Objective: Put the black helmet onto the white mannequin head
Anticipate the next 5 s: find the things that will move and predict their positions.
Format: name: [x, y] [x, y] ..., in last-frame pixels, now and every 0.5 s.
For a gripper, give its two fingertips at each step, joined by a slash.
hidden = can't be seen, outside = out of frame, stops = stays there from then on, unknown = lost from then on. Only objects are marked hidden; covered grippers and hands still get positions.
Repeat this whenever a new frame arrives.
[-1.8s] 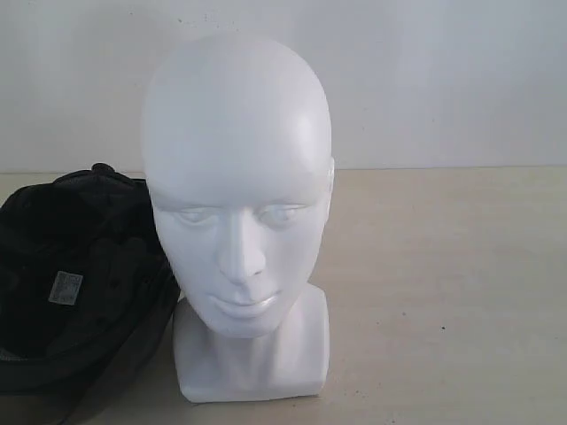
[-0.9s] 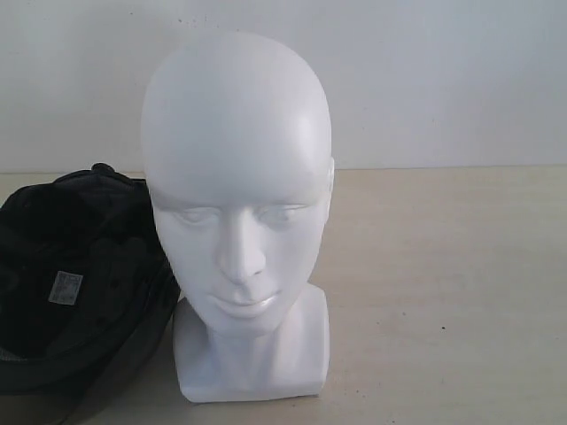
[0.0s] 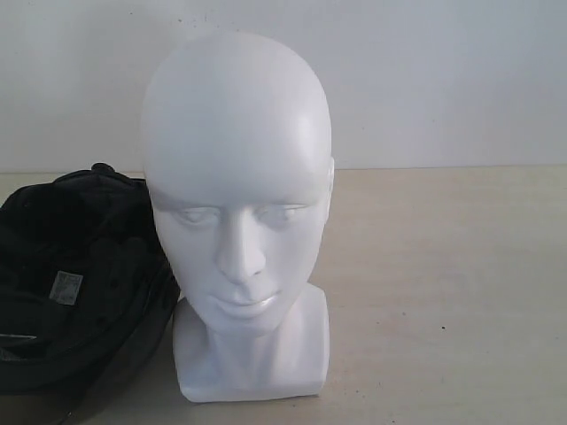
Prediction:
black helmet with visor: [67, 285] [67, 285] [67, 285] [67, 285] [67, 285] [67, 285] [66, 280] [64, 274] [61, 280] [57, 290] [43, 237]
left gripper: [67, 310]/[60, 326] [95, 299]/[85, 320] [122, 288]/[111, 314] [137, 294]/[124, 325] [150, 300]/[138, 334] [158, 305]/[156, 337] [154, 300]/[154, 325] [147, 294]/[148, 310] [137, 290]/[136, 305] [124, 286]/[122, 303] outside

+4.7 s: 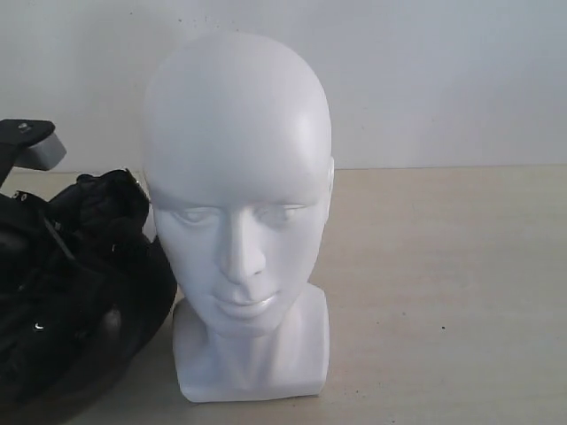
black helmet with visor: [55, 294] [35, 200] [15, 105] [4, 49] hidden hidden hidden hidden hidden hidden hidden

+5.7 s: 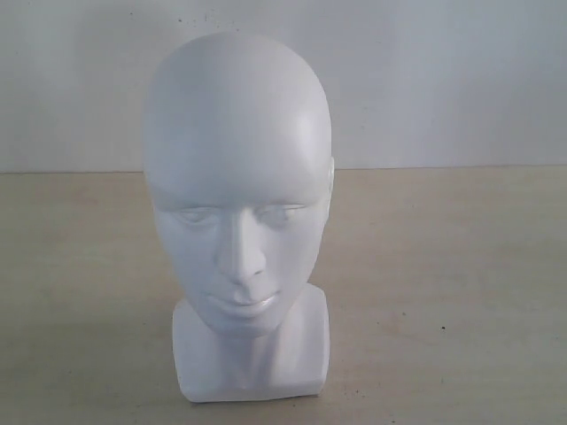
black helmet with visor: hidden hidden hidden hidden hidden hidden hidden [272, 5] [335, 12] [350, 21] [357, 27]

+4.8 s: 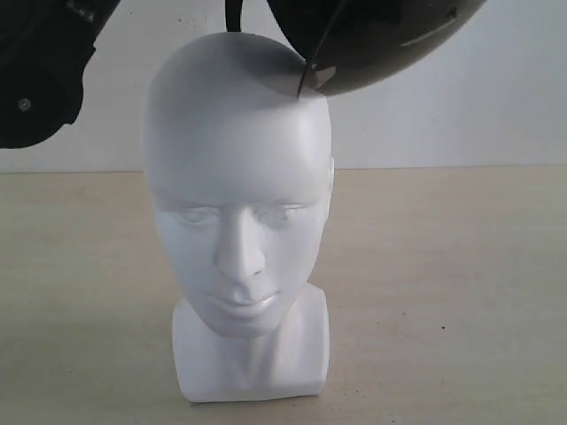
black helmet with visor: [359, 27] [355, 27] [340, 27] [333, 28] [329, 30] [322, 35] [312, 43] [307, 43] [303, 42] [288, 40] [283, 42]

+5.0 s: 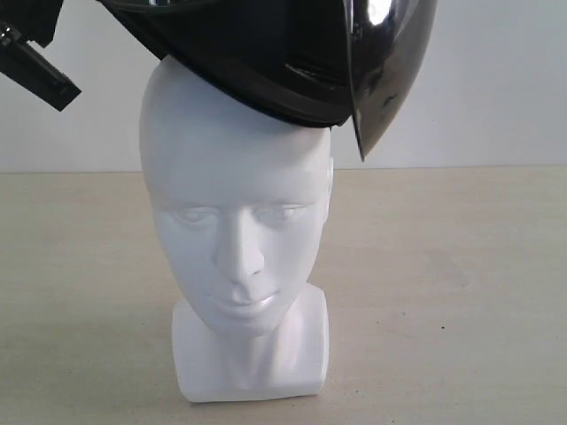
black helmet with visor: [283, 42] [276, 37] [270, 44] [264, 50] [260, 53] [258, 53] [253, 56] [249, 62] [251, 69] [254, 77] [255, 81]
left gripper: outside outside outside [96, 0]/[112, 19] [97, 1]/[113, 22] [99, 3]/[114, 25] [108, 16]/[124, 42] [121, 37]/[135, 69] [124, 64]/[137, 97] [127, 90]/[139, 125] [128, 106]/[140, 142]

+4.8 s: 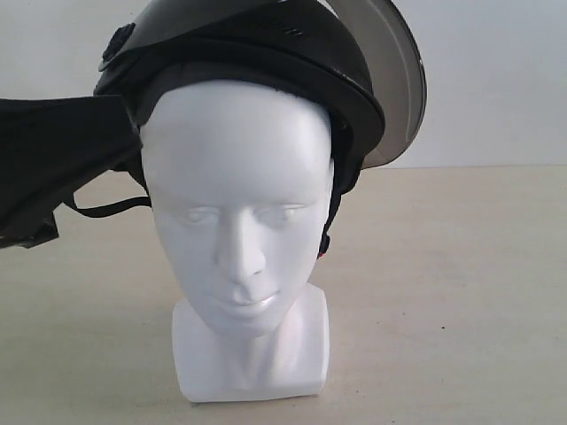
right gripper: outside outside outside outside outside outside outside [413, 101]/[413, 90] [375, 79]/[375, 69] [348, 68]/[348, 58] [342, 61]/[342, 52]

